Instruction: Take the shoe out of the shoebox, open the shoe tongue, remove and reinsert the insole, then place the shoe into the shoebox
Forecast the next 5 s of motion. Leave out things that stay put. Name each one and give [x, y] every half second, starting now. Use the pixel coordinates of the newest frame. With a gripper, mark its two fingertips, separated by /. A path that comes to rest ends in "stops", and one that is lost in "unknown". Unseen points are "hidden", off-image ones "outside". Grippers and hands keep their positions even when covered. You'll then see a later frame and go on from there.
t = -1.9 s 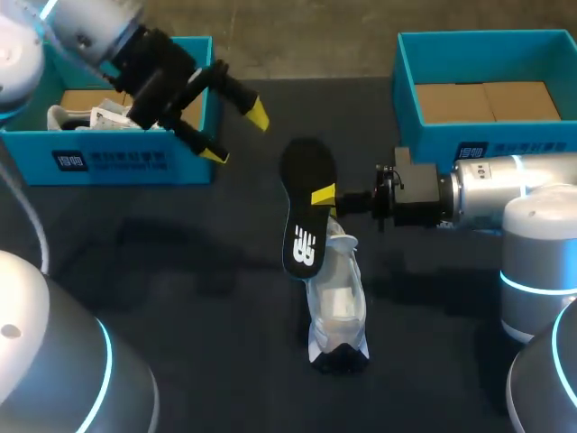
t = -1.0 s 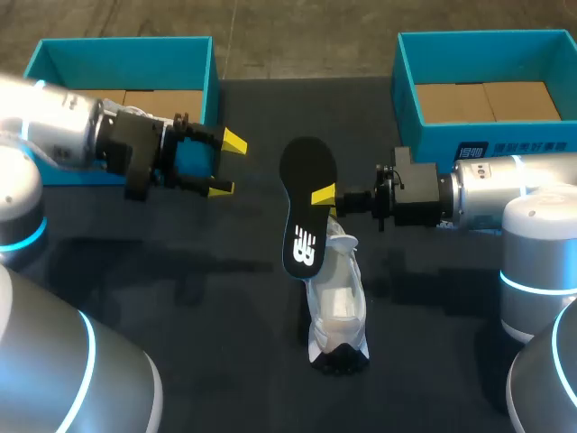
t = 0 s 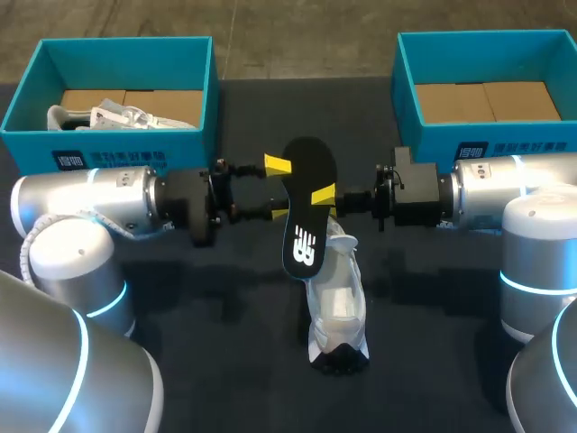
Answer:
black insole with white logo: [307, 207] [307, 207] [307, 207] [307, 206] [307, 204] [304, 214] [297, 248] [289, 282] [299, 287] [300, 294] [300, 314]
robot's left gripper: [290, 170]/[293, 203] [303, 166]/[305, 192] [313, 172]/[313, 188] [317, 177]/[317, 185] [317, 179]/[317, 182] [316, 185]/[316, 188] [306, 212]/[306, 215] [308, 258]/[307, 261] [318, 264]/[317, 267] [320, 280]/[319, 284] [323, 293]/[323, 296]
robot's right gripper: [312, 201]/[312, 202] [312, 201]/[312, 202] [312, 201]/[312, 202] [312, 201]/[312, 202] [312, 201]/[312, 202] [311, 190]/[317, 208] [348, 195]/[364, 220] [388, 199]/[403, 219] [401, 218]/[415, 222] [418, 247]/[428, 233] [424, 273]/[430, 247]

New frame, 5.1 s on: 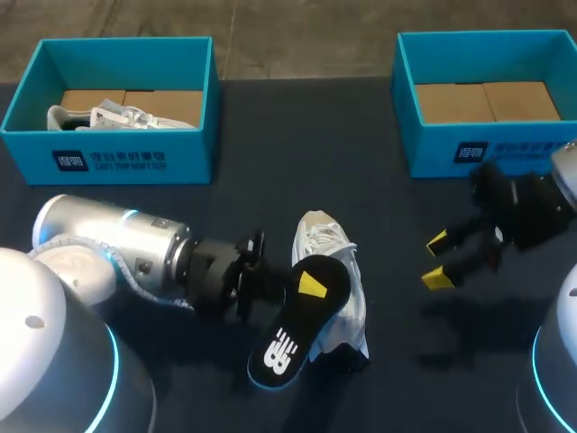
black insole with white logo: [300, 320] [283, 330] [283, 329] [295, 345] [305, 354] [307, 355] [313, 341] [321, 326] [320, 318] [319, 315] [321, 313]
robot's left gripper: [324, 296]/[323, 300] [311, 309]/[311, 313] [311, 308]/[311, 312] [324, 324]/[323, 328] [330, 333]/[331, 337] [331, 333]/[332, 337] [338, 321]/[338, 325] [342, 314]/[343, 318] [335, 307]/[335, 311] [327, 301]/[328, 305] [328, 297]/[329, 300]
robot's right gripper: [426, 282]/[431, 253] [425, 306]/[422, 266] [429, 314]/[424, 272] [431, 330]/[426, 285] [418, 338]/[414, 292] [407, 337]/[405, 292] [407, 335]/[404, 290] [402, 330]/[400, 288] stops

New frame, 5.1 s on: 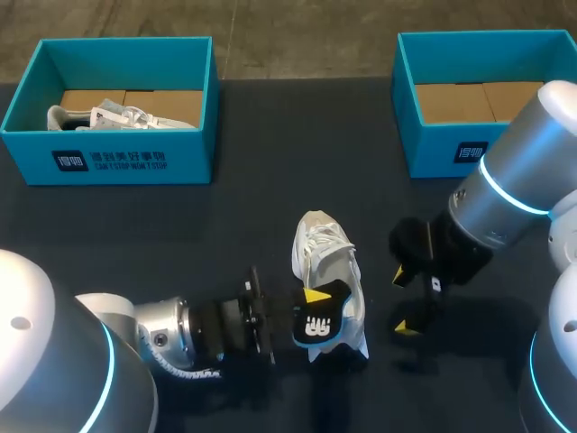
black insole with white logo: [322, 313] [338, 311] [355, 309] [363, 311] [365, 317] [368, 323] [350, 321] [333, 318] [329, 314] stops
robot's left gripper: [330, 299]/[331, 303] [342, 301]/[342, 304] [365, 300]/[365, 304] [380, 295]/[380, 298] [381, 303]/[381, 306] [376, 309]/[376, 312] [359, 307]/[359, 311] [344, 307]/[344, 310] [341, 306]/[341, 310] [339, 304]/[340, 307] [339, 302]/[339, 305]

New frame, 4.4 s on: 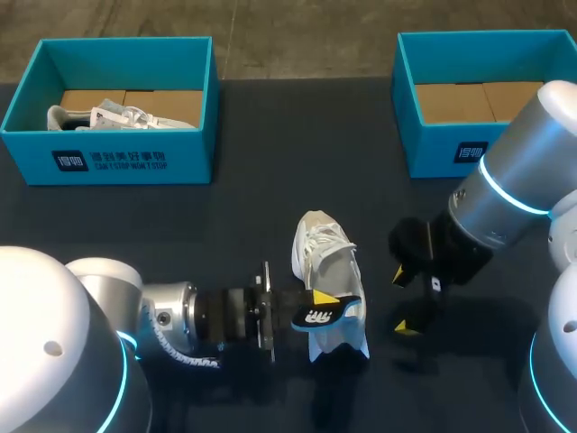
black insole with white logo: [326, 313] [326, 313] [326, 313] [325, 313] [326, 307] [325, 301] [325, 299] [328, 298] [330, 300] [335, 301] [340, 303]
robot's left gripper: [339, 304]/[339, 308] [340, 302]/[340, 306] [339, 302]/[340, 305] [340, 305]/[340, 309] [339, 302]/[340, 305] [335, 296]/[335, 300] [333, 293]/[333, 296] [335, 293]/[336, 296] [337, 294]/[338, 298] [339, 289]/[341, 302] [344, 288]/[346, 301]

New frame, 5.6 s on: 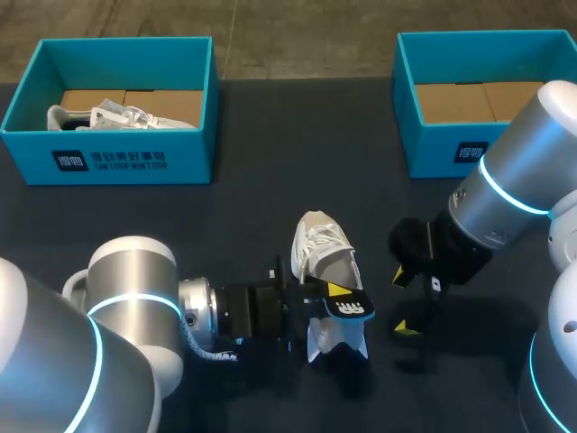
black insole with white logo: [342, 300] [341, 295] [338, 290] [336, 288] [337, 291] [339, 295] [338, 292] [335, 287] stops
robot's left gripper: [349, 295]/[350, 299] [345, 291]/[345, 295] [343, 288]/[344, 292] [343, 287]/[343, 291] [341, 288]/[341, 301] [341, 291]/[342, 309] [341, 303]/[341, 307] [336, 298]/[336, 301] [336, 297]/[336, 299] [338, 290]/[338, 309] [336, 302]/[337, 305]

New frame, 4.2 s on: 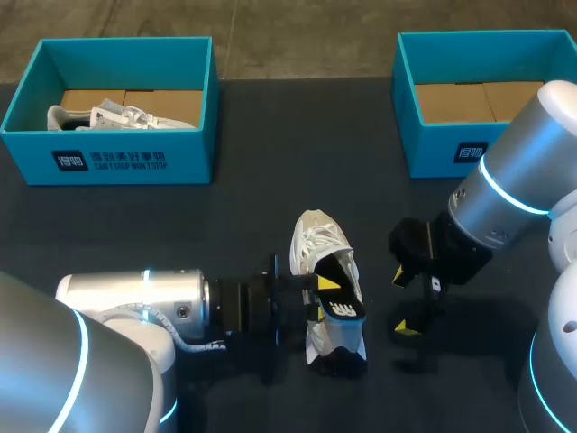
robot's left gripper: [338, 290]/[338, 303] [335, 293]/[336, 309] [334, 302]/[334, 305] [328, 294]/[328, 296] [334, 290]/[334, 310] [341, 289]/[341, 311] [350, 291]/[349, 309] [339, 299]/[339, 302] [338, 294]/[337, 303] [342, 299]/[340, 314] [334, 303]/[333, 306]

